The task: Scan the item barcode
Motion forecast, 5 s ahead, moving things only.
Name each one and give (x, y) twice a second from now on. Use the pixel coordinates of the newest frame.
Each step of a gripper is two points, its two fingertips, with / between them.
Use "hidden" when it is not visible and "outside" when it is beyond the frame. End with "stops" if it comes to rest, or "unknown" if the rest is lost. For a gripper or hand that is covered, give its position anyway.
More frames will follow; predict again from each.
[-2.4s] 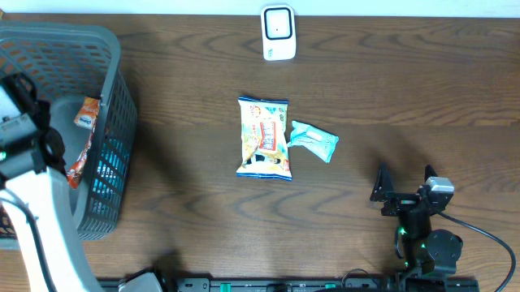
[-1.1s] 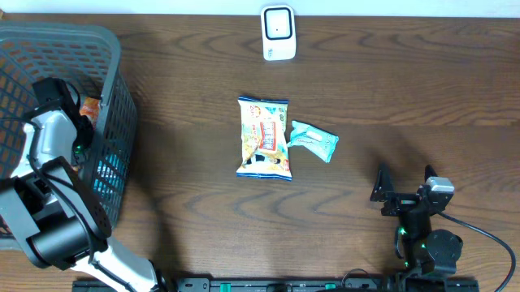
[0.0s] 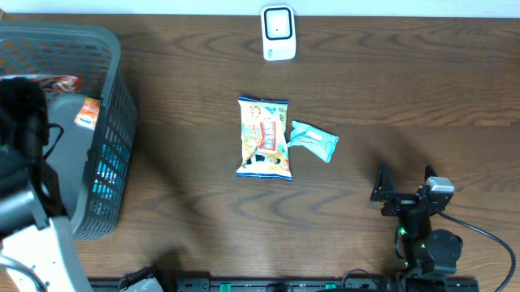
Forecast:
red candy bar: (41, 84) (135, 72) (255, 83) (331, 100) (356, 115) (366, 121) stops
robot's left gripper: (22, 78)/(22, 77) (148, 64)/(149, 63) (264, 79)/(265, 79) (343, 97)/(345, 98) (332, 115)/(358, 115) (283, 92)/(315, 91) (101, 56)/(151, 36) (23, 108)/(54, 68) (48, 136)/(70, 100) (78, 142)/(95, 110) (87, 120)/(88, 119)

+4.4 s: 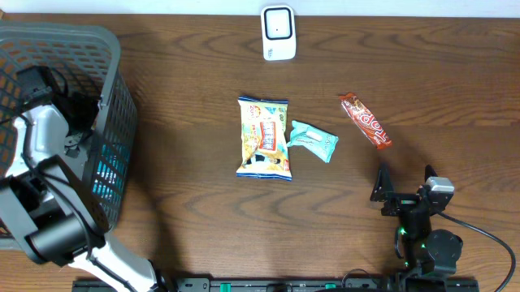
small orange packet: hidden hidden (71, 97) (51, 74) (158, 103) (180, 119) hidden hidden hidden hidden (240, 134)
yellow snack bag: (264, 138) (264, 138) (264, 138) (264, 138) (264, 138) (264, 138) (267, 140) (270, 141) (273, 142) stops
light teal wipes packet: (314, 141) (314, 141) (314, 141) (314, 141) (314, 141) (314, 141) (316, 142) (318, 142) (321, 144) stops
robot's left gripper: (74, 142)/(92, 109) (87, 120)/(87, 119) (76, 117)/(77, 115) (55, 91)/(57, 89) (150, 115)/(152, 114) (170, 129)/(172, 128) (199, 132)/(201, 131) (244, 134)/(246, 134) (256, 136)/(258, 135) (235, 138)/(246, 133) (222, 122)/(253, 116)

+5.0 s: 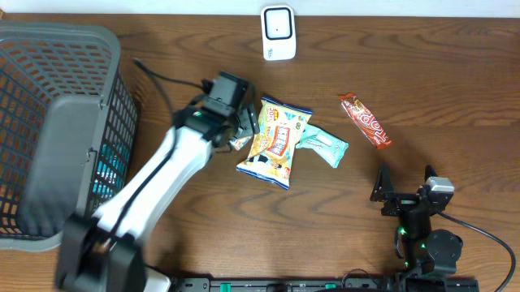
teal mouthwash bottle: (108, 170) hidden (108, 170) (108, 170) (108, 170) (108, 170) (108, 170) (108, 177) (98, 175) (88, 172) (80, 161)
robot's left gripper: (222, 122)/(253, 116) (76, 70)/(135, 54) outside/(18, 105) (5, 143)/(57, 131) (41, 155)/(87, 157) (71, 162)/(110, 163) (80, 161)/(117, 162) (88, 166)/(124, 169) (81, 161)/(118, 164) (78, 157)/(104, 155) (66, 152)/(93, 148)

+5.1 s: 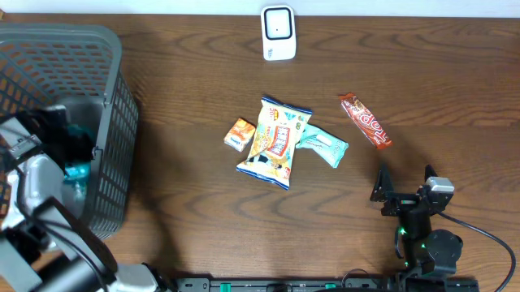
teal mouthwash bottle: (78, 158) (36, 112) (63, 71) (133, 88) (213, 119) (293, 150) (301, 155) stops
robot's left gripper: (58, 144)/(85, 139) outside/(32, 86) (26, 55)/(60, 43) (189, 62)/(216, 64) (282, 116)/(303, 121) (281, 134)/(307, 131) (288, 110)/(322, 111) (198, 32)/(259, 46) (148, 34)/(203, 52) (114, 55)/(183, 75) (50, 128)/(137, 138)

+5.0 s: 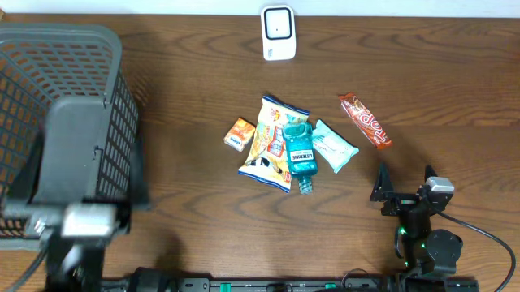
robot's left gripper: (50, 128)/(137, 138) (2, 238)/(107, 229) outside/(104, 249) outside/(86, 275) outside/(91, 264) outside/(55, 268) outside/(58, 233) (88, 174)/(145, 173) (136, 165)/(183, 174) (145, 162)/(190, 174) (149, 156)/(191, 164)
robot's right gripper: (382, 164)/(425, 166) (382, 164)/(425, 166) (382, 164)/(425, 166) (382, 163)/(420, 167) (344, 181)/(369, 175) (335, 190)/(352, 183) (330, 201)/(341, 185) (334, 192)/(355, 188) (303, 176)/(336, 168) (289, 157)/(322, 156) (291, 148)/(326, 148)

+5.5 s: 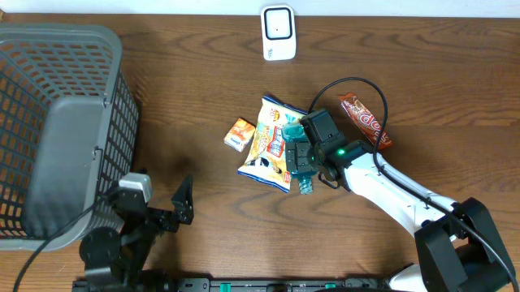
teal mouthwash bottle: (301, 155) (301, 155) (301, 155) (301, 155) (301, 155) (301, 155) (301, 155) (301, 155) (300, 156) (301, 159) (308, 162)
light teal wipes packet: hidden hidden (332, 146) (332, 146) (332, 146) (332, 146) (332, 146) (332, 146) (332, 148) (332, 158) (333, 176)
robot's left gripper: (147, 168)/(190, 175) (142, 186)/(184, 188) (149, 206)/(189, 205) (155, 208)/(193, 207) (141, 199)/(181, 195) (129, 171)/(171, 167) stops
robot's right gripper: (289, 154)/(323, 153) (293, 159)/(330, 157) (304, 147)/(344, 154) (320, 145)/(360, 158) (321, 146)/(360, 159) (326, 150)/(365, 164) (342, 141)/(375, 165) (331, 148)/(354, 170) (333, 146)/(343, 154) (350, 170)/(350, 170) (338, 192)/(338, 193)

